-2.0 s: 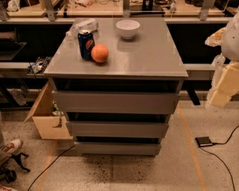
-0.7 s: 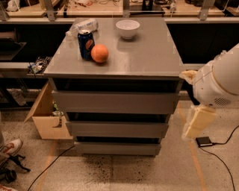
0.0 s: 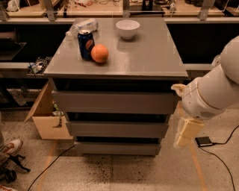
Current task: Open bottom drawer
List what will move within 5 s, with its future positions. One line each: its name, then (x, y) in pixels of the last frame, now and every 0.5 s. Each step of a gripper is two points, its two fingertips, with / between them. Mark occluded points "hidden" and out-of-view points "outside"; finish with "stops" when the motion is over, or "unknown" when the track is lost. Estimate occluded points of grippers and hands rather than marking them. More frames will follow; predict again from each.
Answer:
robot gripper with yellow fingers: (172, 87)/(177, 147) (170, 97)/(176, 154) (170, 109)/(175, 163) (165, 118)/(169, 168) (162, 125)/(166, 172) (158, 131)/(164, 176) (155, 137)/(161, 180) (151, 144)/(159, 184) (150, 147)/(157, 186) (148, 148)/(154, 186) (146, 148)/(150, 184)

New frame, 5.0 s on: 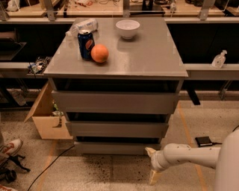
robot gripper with yellow fingers: (146, 148)/(150, 184) (145, 149)/(149, 184) (145, 149)/(147, 184) (142, 147)/(143, 181) (140, 145)/(141, 179) (139, 143)/(140, 176) (136, 142)/(137, 173) (133, 140)/(135, 170) (130, 139)/(132, 168) (129, 141)/(130, 164) (128, 143)/(128, 160)

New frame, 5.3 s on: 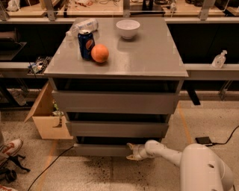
robot gripper with yellow fingers: (127, 144)/(127, 157) (127, 145)/(127, 156) (127, 147)/(127, 155) (127, 147)/(127, 155) (127, 147)/(127, 155) (127, 147)/(127, 155) (127, 147)/(127, 155) (127, 147)/(127, 155) (127, 147)/(128, 162) (128, 141)/(130, 167) (130, 142)/(131, 168)

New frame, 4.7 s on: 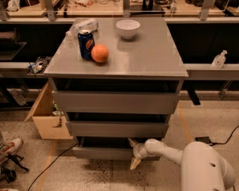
grey drawer: (117, 150) (117, 150) (117, 150) (117, 153) (117, 156) (117, 157) stops
robot gripper with yellow fingers: (128, 139)/(131, 169) (130, 143)/(131, 168) (132, 147)/(132, 166) (133, 154)/(132, 168) (133, 161)/(133, 170) (134, 162)/(133, 171) (136, 166)/(135, 174) stops

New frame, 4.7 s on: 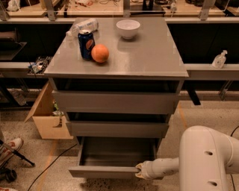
robot gripper with yellow fingers: (136, 166)/(136, 175) (136, 166)/(136, 175) (136, 166)/(136, 175) (136, 166)/(136, 175) (137, 163)/(136, 178) (138, 157)/(137, 184) (138, 157)/(138, 186) (138, 159)/(138, 185) (139, 164)/(138, 184) (140, 169)/(139, 182) (140, 171)/(140, 182)

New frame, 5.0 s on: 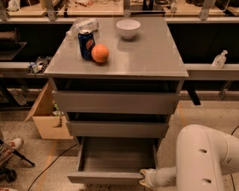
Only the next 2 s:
robot gripper with yellow fingers: (140, 171)/(140, 182) (141, 172)/(140, 182) (144, 172)/(143, 185) (153, 167)/(150, 189) (168, 152)/(163, 190)

